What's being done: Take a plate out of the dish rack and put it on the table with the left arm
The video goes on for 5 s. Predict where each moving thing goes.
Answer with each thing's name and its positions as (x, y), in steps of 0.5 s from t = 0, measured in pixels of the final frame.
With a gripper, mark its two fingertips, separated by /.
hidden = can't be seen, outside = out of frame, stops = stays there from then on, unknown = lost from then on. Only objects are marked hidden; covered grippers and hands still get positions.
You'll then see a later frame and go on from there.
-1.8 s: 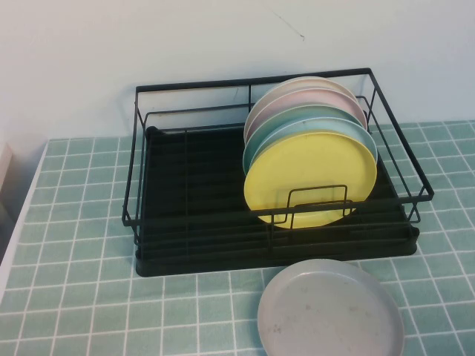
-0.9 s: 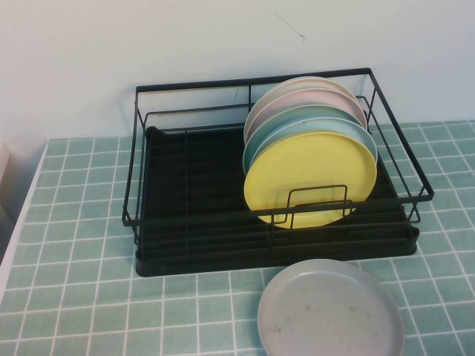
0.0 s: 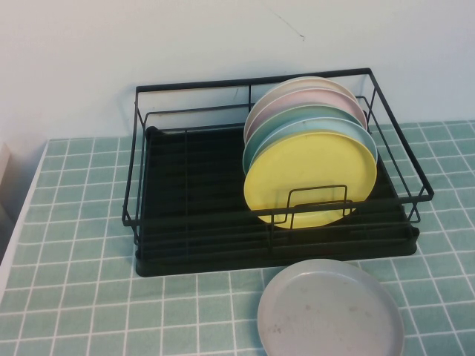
yellow plate: (310, 179) (310, 179) (310, 179) (310, 179) (310, 179) (310, 179) (310, 179) (310, 179) (313, 180) (318, 131) (335, 127)
light blue plate: (313, 165) (313, 165) (313, 165) (313, 165) (313, 165) (313, 165) (313, 165) (313, 165) (323, 163) (320, 164) hidden
robot's left gripper: outside outside outside outside outside (43, 178)/(43, 178) (201, 157)/(205, 160) (247, 142)/(263, 152) (265, 159)/(278, 167) (260, 120)/(263, 123) (245, 97)/(245, 97)

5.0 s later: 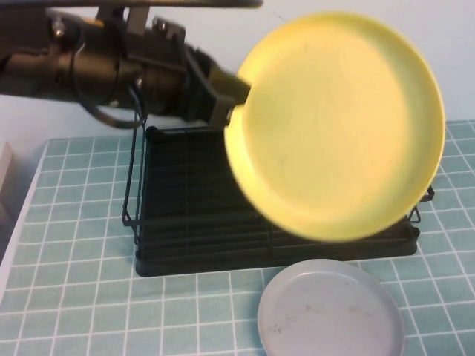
yellow plate: (335, 127) (334, 191) (333, 254) (332, 318) stops
robot's left gripper: (245, 97)/(245, 97) (233, 244)/(234, 244) (259, 295)/(260, 295) (250, 262)/(280, 266) (182, 187)/(182, 188) (108, 293)/(109, 293) outside outside outside outside outside

